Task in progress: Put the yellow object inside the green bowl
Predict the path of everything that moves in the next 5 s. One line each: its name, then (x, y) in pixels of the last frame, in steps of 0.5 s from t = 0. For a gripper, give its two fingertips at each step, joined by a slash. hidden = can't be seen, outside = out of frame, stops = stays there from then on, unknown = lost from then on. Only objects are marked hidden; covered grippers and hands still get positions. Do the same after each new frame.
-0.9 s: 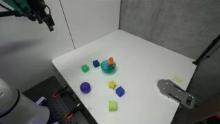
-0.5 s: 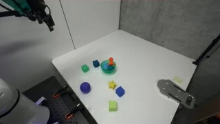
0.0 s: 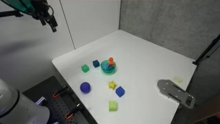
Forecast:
gripper: (54, 32)/(45, 26) (68, 31)/(59, 27) (81, 36)/(74, 33) (92, 41)/(85, 39) (102, 51)/(96, 47) (110, 65)/(104, 60) (113, 75)/(107, 69) (113, 76)/(107, 70) (114, 82)/(109, 75) (114, 86)/(109, 79) (114, 84)/(112, 81)

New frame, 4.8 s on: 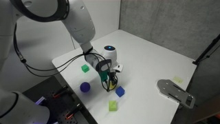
yellow spiky toy: (112, 85) (113, 82) (114, 79) (109, 68) (106, 61) (105, 63) (104, 65) stops
gripper: (113, 85)/(111, 81) (114, 82)/(113, 81) (116, 77)/(115, 76) (113, 65)/(112, 64) (106, 58)/(105, 57) (105, 60)/(104, 60) (107, 62)/(105, 60) (107, 58)/(102, 54) (107, 53)/(101, 48) (102, 51)/(94, 46) (97, 50)/(88, 44)

